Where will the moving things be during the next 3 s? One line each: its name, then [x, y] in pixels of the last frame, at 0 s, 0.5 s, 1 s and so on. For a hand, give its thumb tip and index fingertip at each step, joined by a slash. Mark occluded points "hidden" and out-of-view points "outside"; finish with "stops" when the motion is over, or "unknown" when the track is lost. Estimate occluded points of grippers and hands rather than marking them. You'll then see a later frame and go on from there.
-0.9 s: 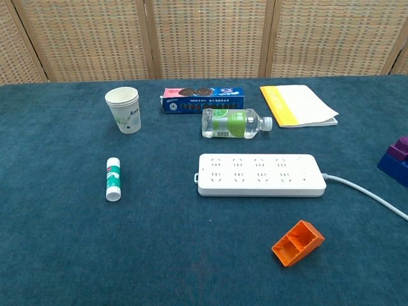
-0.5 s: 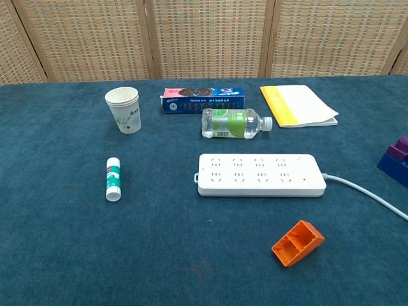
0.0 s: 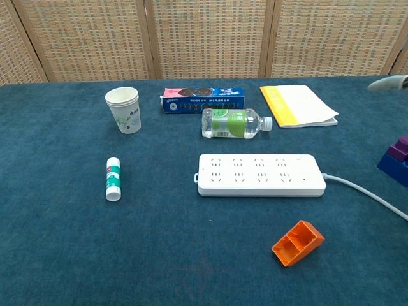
robot hand: [407, 105]/[369, 87] [349, 147]/[310, 145] [339, 157]/[307, 159] [330, 163]/[303, 168] [325, 163]/[299, 169] stops

